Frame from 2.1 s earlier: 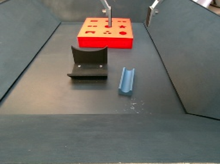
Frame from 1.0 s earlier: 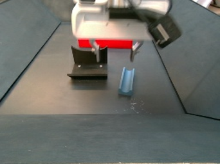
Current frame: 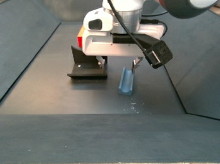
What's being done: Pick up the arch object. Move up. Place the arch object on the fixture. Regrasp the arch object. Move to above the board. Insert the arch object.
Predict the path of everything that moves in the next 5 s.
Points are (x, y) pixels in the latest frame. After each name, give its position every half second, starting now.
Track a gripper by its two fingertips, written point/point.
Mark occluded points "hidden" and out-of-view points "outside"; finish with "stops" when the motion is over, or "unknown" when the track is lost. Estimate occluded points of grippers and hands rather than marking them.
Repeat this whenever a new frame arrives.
blue arch block: (126, 81) (126, 81) (126, 82) (128, 82) (132, 83) (132, 81) (133, 80) (133, 78) (134, 67) (136, 53) (129, 40)
gripper: (106, 71)/(131, 72) (106, 64)/(131, 66) (108, 70)/(133, 71) (115, 71)/(139, 72) (123, 74)/(138, 75) (126, 75)/(137, 75) (126, 74)/(137, 74) (126, 71)/(137, 71) (126, 60)/(138, 60) (128, 45)/(141, 45) (130, 25)/(145, 26)

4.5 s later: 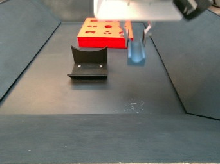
blue arch block: (136, 53) (129, 40) (123, 27) (109, 24) (97, 24) (91, 25) (87, 28) (87, 39) (88, 50) (89, 59) (88, 60)
gripper: (128, 45)/(141, 45) (130, 25)/(145, 26) (116, 19)/(131, 20) (104, 18)/(118, 19) (94, 18)/(108, 19) (82, 17)/(95, 18) (81, 15)/(95, 16) (82, 18)/(95, 19) (83, 40)/(95, 39) (83, 50)/(94, 49) (76, 50)/(100, 49)

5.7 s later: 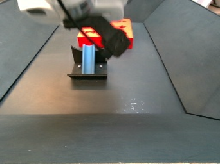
gripper: (71, 27)/(98, 26) (71, 6)/(99, 5) (72, 5)/(100, 3) (72, 7)/(101, 4) (72, 7)/(101, 5) (72, 6)/(102, 5) (72, 4)/(103, 3) (71, 5)/(103, 3) (76, 25)/(105, 23) (78, 43)/(104, 40) (79, 55)/(104, 53)

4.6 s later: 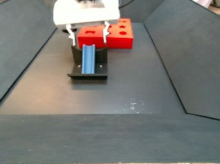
blue arch block: (89, 59) (89, 59) (90, 59) (95, 44) (100, 27) (105, 6) (110, 0) hidden hidden hidden hidden
gripper: (78, 46)/(104, 44) (79, 56)/(103, 54) (85, 55)/(97, 54) (90, 42)/(102, 41) (94, 22)/(107, 21) outside outside outside outside outside outside

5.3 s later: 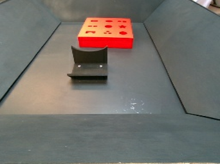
blue arch block: hidden hidden (109, 2) (102, 9) (95, 13) (93, 14) (90, 14) (85, 14) (86, 14) (87, 16) (88, 19)
gripper: outside outside outside (96, 7)/(105, 7) (88, 9)/(98, 10) (87, 12)/(96, 12) (84, 10)/(94, 11) (80, 10)/(89, 11) (81, 10)/(91, 11) (83, 17)/(92, 17) (84, 16)/(93, 17)

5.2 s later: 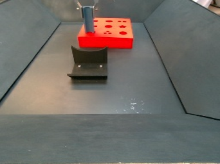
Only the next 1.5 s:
blue arch block: (89, 20) (89, 20) (89, 23) (92, 29)
gripper: (83, 17)/(93, 17) (83, 17)/(92, 18) (84, 21)/(93, 21) (86, 25)/(95, 25)

